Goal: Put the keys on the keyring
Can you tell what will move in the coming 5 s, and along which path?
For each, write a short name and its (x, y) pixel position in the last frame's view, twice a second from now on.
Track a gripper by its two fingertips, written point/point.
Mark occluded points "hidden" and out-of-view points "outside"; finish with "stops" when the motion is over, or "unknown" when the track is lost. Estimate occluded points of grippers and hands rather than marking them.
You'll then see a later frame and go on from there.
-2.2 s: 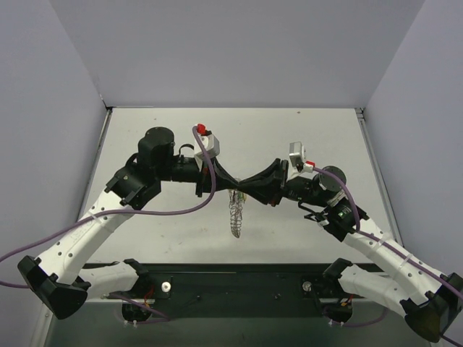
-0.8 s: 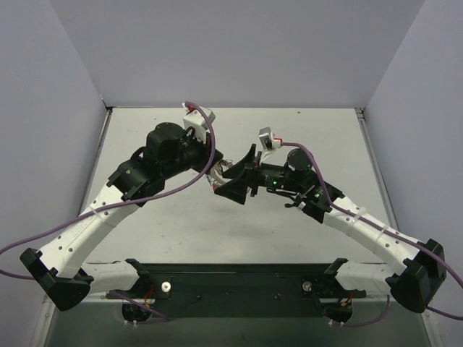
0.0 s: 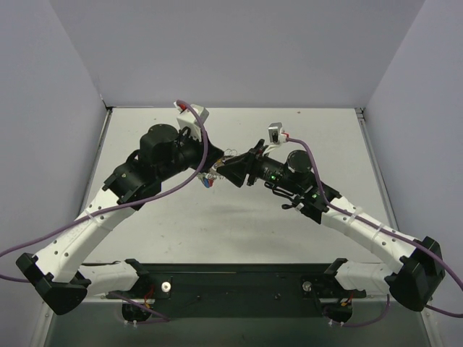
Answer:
large metal keyring disc with wire loops: (227, 166) (228, 168) (230, 171) (230, 169) (230, 174) (227, 177) (227, 171) (227, 167) stops
key with red tag: (211, 182) (218, 186) (216, 190) (216, 186) (219, 188) (213, 187) (210, 189) (208, 184) (210, 182) (213, 182) (215, 183)

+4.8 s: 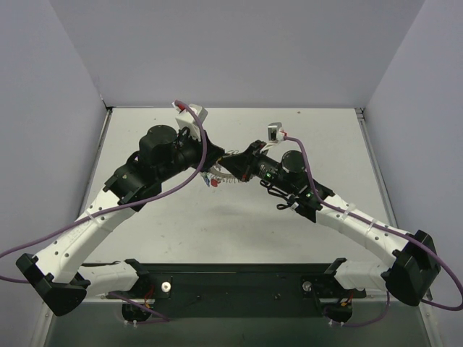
large metal keyring disc with wire loops: (229, 166) (229, 167) (228, 167) (227, 168) (225, 173) (224, 180) (224, 181) (227, 185) (227, 188) (229, 202) (229, 202)
key with yellow tag: (218, 160) (218, 163) (217, 167) (217, 171) (217, 172) (217, 174) (218, 174) (218, 179) (221, 185) (215, 191) (215, 196)
key with red tag: (215, 183) (216, 184) (216, 187) (216, 188) (217, 190) (214, 195) (216, 197) (220, 202) (219, 206) (218, 206) hidden
key with blue tag: (207, 181) (208, 181) (208, 183) (208, 185) (209, 189) (207, 193) (209, 193) (213, 199) (213, 208) hidden hidden
key with green tag: (203, 175) (205, 176) (203, 178) (203, 180) (204, 183) (204, 186) (205, 186) (209, 192) (208, 203) hidden hidden
robot's left gripper: (224, 151)/(224, 151) (222, 153)/(222, 153) (221, 158)/(221, 158) (223, 159)/(223, 159) (223, 162)/(223, 162) (222, 165)/(222, 165) (224, 166)/(224, 166) (226, 172)/(226, 172) (225, 178)/(225, 178) (221, 184)/(221, 184) (224, 200)/(224, 200)
robot's right gripper: (220, 159)/(222, 159) (221, 161)/(222, 160) (221, 164)/(223, 163) (223, 165)/(224, 164) (224, 168)/(225, 166) (224, 173)/(225, 171) (225, 174)/(226, 172) (227, 178)/(228, 176) (229, 185)/(234, 178) (232, 188)/(246, 168) (230, 193)/(242, 171)

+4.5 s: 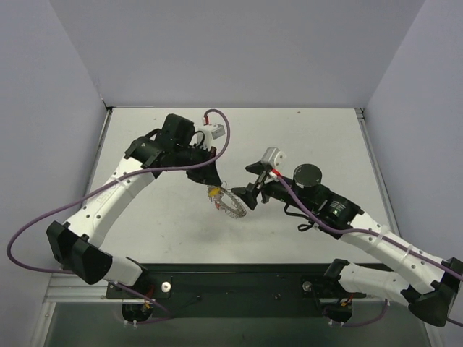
large metal keyring disc with wire loops: (229, 202) (229, 202) (231, 205) (236, 209) (238, 219) (232, 219) (233, 218) (234, 221) (233, 220) (230, 221) (231, 211)
key with yellow tag: (215, 192) (215, 197) (216, 201) (217, 197) (221, 202) (223, 206) (224, 207) (224, 207) (224, 204) (221, 198) (221, 182)
key with red tag: (218, 206) hidden hidden (225, 216) (231, 228) hidden hidden (214, 225) (215, 223) (231, 225) (245, 215)
key with green tag: hidden hidden hidden hidden hidden hidden hidden hidden (214, 214) (230, 210) (241, 199)
robot's left gripper: (221, 184)/(221, 184) (224, 200)/(224, 200) (227, 192)/(227, 192) (227, 189)/(227, 189) (230, 194)/(230, 194) (231, 201)/(231, 201) (232, 200)/(232, 200) (233, 201)/(233, 201) (232, 199)/(232, 199) (221, 168)/(223, 175) (220, 166)/(222, 173)
robot's right gripper: (232, 189)/(245, 168) (230, 192)/(242, 172) (231, 187)/(238, 177) (234, 190)/(238, 184) (232, 198)/(241, 178) (236, 210)/(237, 190) (233, 212)/(233, 196) (232, 205)/(232, 202) (231, 203)/(231, 200) (229, 202)/(229, 199) (229, 189)/(230, 186)

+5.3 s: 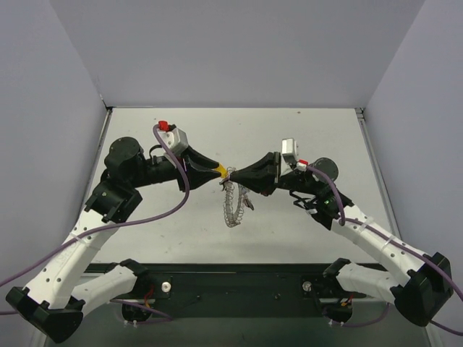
large metal keyring disc with wire loops: (234, 200) (226, 193) (225, 195) (236, 187) (233, 186) (227, 186) (231, 188) (233, 188) (233, 186) stops
key with yellow tag: (222, 171) (219, 166) (221, 163) (223, 154) (224, 153) (224, 153) (224, 153) (225, 152) (228, 151) (231, 149) (233, 151)
key with red tag: (250, 205) hidden hidden (244, 193) (240, 186) hidden hidden hidden (245, 190) hidden hidden
key with green tag: (244, 191) hidden hidden (242, 174) hidden hidden hidden hidden hidden (243, 172) hidden
robot's left gripper: (219, 164)/(221, 172) (212, 155)/(216, 167) (211, 159)/(216, 172) (220, 168)/(226, 179) (220, 161)/(226, 169) (223, 158)/(229, 166) (228, 164)/(228, 164) (228, 165)/(228, 165) (232, 164)/(232, 164) stops
robot's right gripper: (230, 177)/(230, 174) (229, 173)/(229, 170) (231, 169)/(230, 166) (233, 161)/(233, 158) (233, 160)/(233, 157) (233, 160)/(233, 157) (233, 160)/(233, 157) (233, 160)/(233, 158) (233, 159)/(233, 157) (234, 158)/(234, 155) (233, 161)/(234, 159)

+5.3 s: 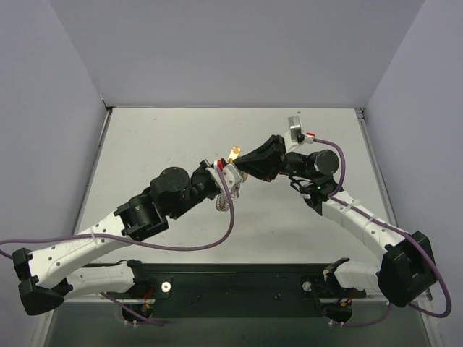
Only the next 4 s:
large metal keyring disc with wire loops: (229, 187) (232, 190) (229, 195) (213, 207) (200, 223) (207, 227) (221, 226) (229, 221) (229, 221)
key with yellow tag: (234, 154) (228, 158) (221, 166) (212, 184) (211, 205) (221, 211) (233, 206) (239, 202) (239, 202)
key with red tag: hidden hidden (223, 199) (226, 211) (192, 210) (187, 212) (191, 214) (195, 216) (195, 216)
key with blue tag: hidden hidden hidden (228, 206) (204, 205) stops
key with green tag: hidden hidden hidden (229, 203) (207, 218) (208, 222) (208, 212) stops
robot's left gripper: (232, 166)/(232, 166) (215, 164)/(227, 180) (200, 157)/(220, 177) (189, 154)/(211, 173) (188, 154)/(211, 173) (189, 157)/(212, 175) (190, 158)/(212, 175) (193, 165)/(214, 178) (186, 170)/(205, 173)
robot's right gripper: (233, 163)/(233, 161) (232, 165)/(232, 162) (233, 169)/(233, 166) (210, 188)/(211, 186) (211, 206)/(212, 205) (226, 216)/(227, 215) (241, 210)/(243, 208) (243, 195)/(258, 185) (256, 176)/(278, 165)

